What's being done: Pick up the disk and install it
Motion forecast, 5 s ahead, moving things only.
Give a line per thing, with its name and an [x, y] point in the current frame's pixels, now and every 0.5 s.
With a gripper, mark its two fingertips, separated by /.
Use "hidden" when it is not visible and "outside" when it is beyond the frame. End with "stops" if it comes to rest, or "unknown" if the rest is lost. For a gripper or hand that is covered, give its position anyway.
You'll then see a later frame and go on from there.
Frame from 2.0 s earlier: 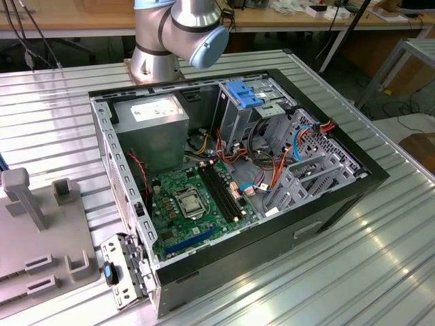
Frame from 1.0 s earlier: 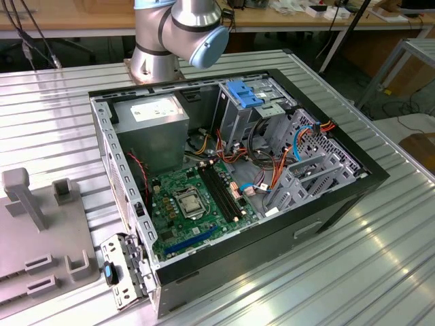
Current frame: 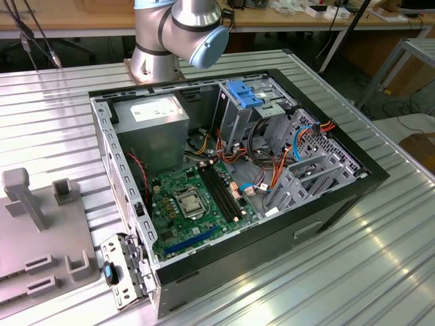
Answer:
hard disk in blue caddy: hidden hidden hidden hidden hidden [3, 85] [5, 69] [9, 56] [14, 50] [29, 48] [47, 46]

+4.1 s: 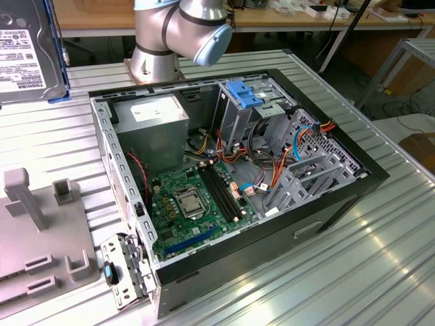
hard disk in blue caddy: [15, 49] [33, 47] [51, 46] [69, 44] [87, 43] [105, 42] [123, 41] [141, 41] [156, 40] [161, 43] [172, 43]
gripper: outside outside outside [30, 3]/[32, 15] [58, 3]/[61, 15] [81, 3]/[86, 14] [110, 3]/[115, 14] [129, 3]/[136, 14] [136, 4]/[142, 14] [140, 6]/[146, 16] [152, 8]/[158, 18]

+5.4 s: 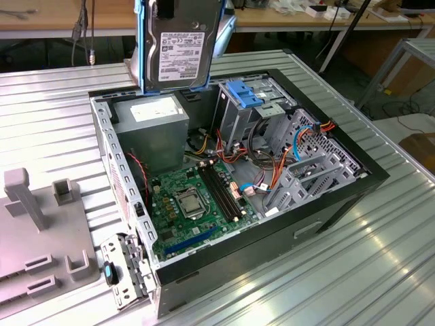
hard disk in blue caddy: [181, 43] [189, 47] [197, 50] [204, 54] [209, 59] [214, 64] [218, 67] [218, 67] [218, 67] [219, 67] [226, 66]
gripper: [161, 8]/[168, 18] [166, 12]/[172, 23] [172, 17]/[180, 28] [185, 20]/[193, 31] [191, 29]/[199, 40] [196, 34]/[204, 45] [200, 35]/[208, 47] [200, 35]/[208, 47] [200, 35]/[208, 47] [200, 35]/[209, 47] [208, 35]/[216, 47]

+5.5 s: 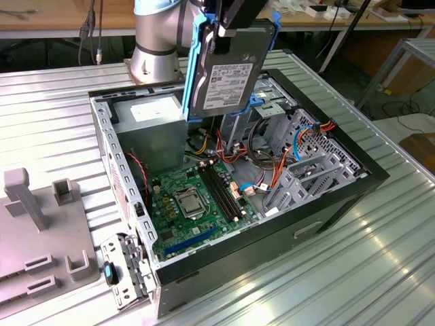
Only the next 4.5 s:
hard disk in blue caddy: [230, 71] [237, 79] [243, 86] [251, 88] [259, 90] [267, 92] [275, 94] [284, 99] [292, 103] [299, 107]
gripper: [213, 39]/[222, 51] [220, 47]/[229, 60] [226, 54]/[236, 67] [232, 59]/[242, 72] [244, 59]/[256, 72] [255, 59]/[267, 72] [264, 65]/[276, 78] [273, 71]/[285, 85] [284, 73]/[296, 86] [291, 78]/[304, 91]

